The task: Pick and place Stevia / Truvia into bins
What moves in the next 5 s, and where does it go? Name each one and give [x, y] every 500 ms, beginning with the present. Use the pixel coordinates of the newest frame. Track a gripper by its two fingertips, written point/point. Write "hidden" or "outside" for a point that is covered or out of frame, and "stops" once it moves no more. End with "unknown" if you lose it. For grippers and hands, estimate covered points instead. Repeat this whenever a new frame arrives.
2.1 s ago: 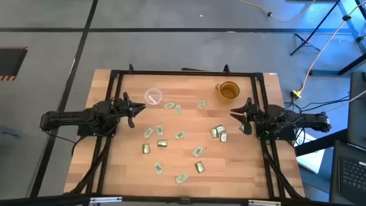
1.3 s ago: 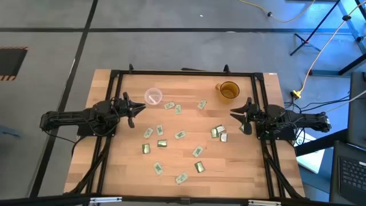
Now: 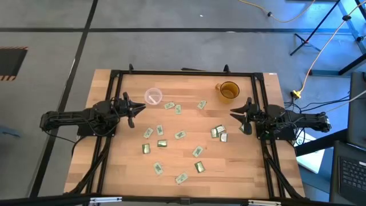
robot's left gripper: [146, 105]/[146, 107] [146, 105]/[146, 107] [146, 105]/[146, 107] [146, 105]/[146, 107] [145, 104]/[146, 106] [145, 101]/[146, 105] [157, 102]/[158, 106] [162, 121]/[162, 124] [160, 125]/[160, 129] [159, 127]/[159, 129] [162, 125]/[162, 125]

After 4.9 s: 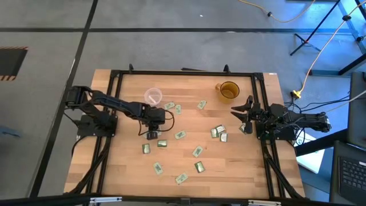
pale green sweetener packet: [159, 130] hidden hidden hidden hidden hidden [152, 99] stops
robot's left gripper: [159, 128]/[159, 128] [156, 97]/[156, 97] [153, 94]/[153, 94] [153, 96]/[153, 96] [162, 88]/[163, 90] [171, 103]/[171, 107] [170, 104]/[170, 108] [167, 107]/[167, 109] [166, 109]/[166, 109] [170, 102]/[170, 102] [157, 96]/[157, 96]

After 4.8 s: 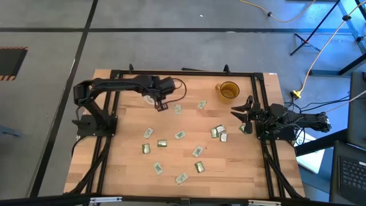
robot's left gripper: [162, 95]/[162, 95] [153, 99]/[153, 99] [153, 99]/[153, 100] [152, 97]/[153, 99] [154, 120]/[154, 123] [149, 128]/[150, 131] [149, 128]/[150, 130] [154, 125]/[154, 125] [155, 96]/[155, 96] [155, 95]/[155, 95] [154, 91]/[156, 93]

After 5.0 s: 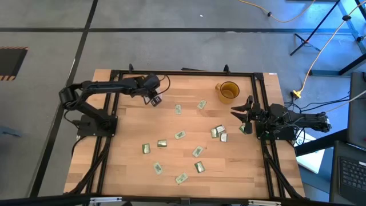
robot's left gripper: [154, 91]/[156, 93] [172, 99]/[172, 102] [179, 110]/[179, 113] [178, 112]/[179, 114] [177, 114]/[177, 115] [177, 114]/[177, 114] [178, 113]/[178, 113] [171, 103]/[171, 104] [156, 98]/[156, 98] [153, 99]/[153, 100] [156, 98]/[157, 99]

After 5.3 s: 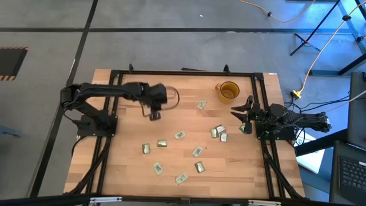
dark green and white packet: [146, 149] [146, 149] hidden hidden hidden hidden hidden hidden hidden [153, 99] [153, 99]
robot's left gripper: [161, 107]/[161, 109] [153, 135]/[153, 138] [147, 142]/[148, 145] [146, 145]/[146, 146] [149, 145]/[149, 145] [156, 112]/[156, 112] [152, 95]/[152, 95] [151, 94]/[152, 96] [159, 96]/[160, 99] [168, 131]/[167, 135] [160, 140]/[159, 143]

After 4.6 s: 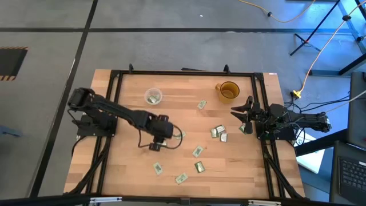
dark green and white packet: [162, 143] [162, 143] [162, 143] hidden hidden hidden hidden hidden [153, 98] stops
robot's left gripper: [167, 135]/[166, 139] [160, 140]/[160, 143] [159, 142]/[158, 144] [158, 136]/[158, 136] [154, 99]/[154, 99] [151, 99]/[151, 99] [149, 95]/[150, 97] [162, 88]/[163, 91] [162, 104]/[162, 108] [171, 123]/[171, 127] [178, 132]/[178, 136]
robot's right gripper: [231, 113]/[231, 109] [231, 113]/[231, 109] [231, 113]/[231, 109] [231, 113]/[231, 109] [231, 113]/[231, 109] [231, 113]/[231, 109] [231, 113]/[231, 109] [230, 110]/[231, 106] [219, 109]/[220, 105] [214, 112]/[215, 109] [214, 113]/[215, 109]

